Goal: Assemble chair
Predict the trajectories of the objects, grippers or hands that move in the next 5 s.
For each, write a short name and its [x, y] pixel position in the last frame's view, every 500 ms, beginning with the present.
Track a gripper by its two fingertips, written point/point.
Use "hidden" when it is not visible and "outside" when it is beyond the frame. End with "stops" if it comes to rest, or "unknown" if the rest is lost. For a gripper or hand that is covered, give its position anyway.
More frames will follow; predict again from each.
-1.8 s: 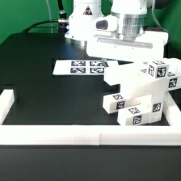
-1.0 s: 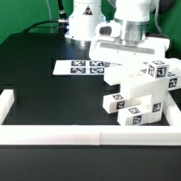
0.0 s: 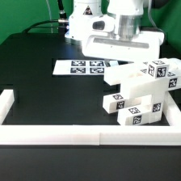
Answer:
white tagged cube nut: hidden [117, 55] [129, 50] [131, 50] [134, 51] [138, 53] [138, 54] [136, 56] [135, 57] stops
gripper: [112, 73]/[122, 74] [112, 55]/[123, 55] [122, 50]/[134, 50] [129, 47]/[142, 47] [129, 49]/[142, 49] [130, 53]/[143, 53] [130, 54]/[143, 54] [127, 57]/[140, 58] stops

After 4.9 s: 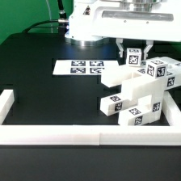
white chair assembly: [142, 88] [141, 88] [139, 87] [138, 87] stops
gripper: [127, 57]/[140, 58] [128, 56]/[140, 59] [130, 56]/[140, 59] [133, 56]/[141, 60] [135, 56]/[141, 60] [128, 54]/[146, 62] [124, 54]/[150, 59] [122, 56]/[151, 58] [120, 58]/[148, 57] [125, 58]/[141, 57] [127, 58]/[139, 58]

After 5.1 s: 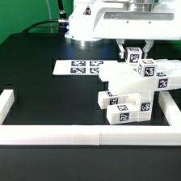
gripper: [127, 58]/[139, 58] [127, 57]/[139, 59] [128, 57]/[139, 60] [130, 57]/[139, 60] [133, 57]/[139, 60] [130, 55]/[142, 62] [125, 55]/[148, 61] [121, 56]/[149, 60] [120, 58]/[150, 59] [119, 59]/[146, 58] [127, 58]/[138, 58]

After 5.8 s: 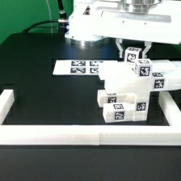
gripper: [127, 57]/[139, 59] [129, 58]/[138, 60] [132, 57]/[139, 61] [133, 57]/[139, 61] [125, 55]/[144, 63] [120, 56]/[147, 61] [117, 58]/[146, 60] [120, 59]/[143, 60] [125, 59]/[137, 60] [126, 59]/[137, 60] [127, 58]/[137, 61]

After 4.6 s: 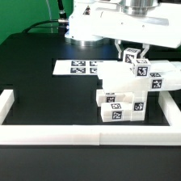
white tagged cube nut: [132, 57] [131, 57] [132, 57] [135, 57] [138, 58] [139, 58] [139, 58] [139, 58] [139, 58] [139, 58] [137, 58]
gripper: [126, 58]/[137, 61] [127, 58]/[137, 61] [130, 58]/[138, 61] [134, 59]/[137, 62] [140, 59]/[138, 62] [138, 58]/[138, 66] [133, 58]/[144, 66] [129, 59]/[150, 66] [124, 60]/[152, 64] [122, 62]/[151, 63] [127, 62]/[144, 63]

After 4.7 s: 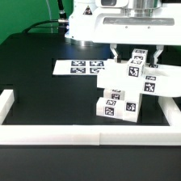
white tagged cube nut: [139, 58] [136, 58] [135, 58] [135, 58] [135, 58] [136, 58] stops
white chair assembly: [132, 85] [130, 85] [130, 85] [130, 85] [129, 85] stops
gripper: [121, 62]/[150, 63] [130, 62]/[142, 63] [130, 62]/[142, 63] [131, 61]/[141, 64] [134, 61]/[140, 64] [136, 61]/[139, 65] [134, 60]/[141, 67] [130, 59]/[147, 67] [125, 60]/[152, 65] [123, 62]/[152, 64] [122, 63]/[150, 63]

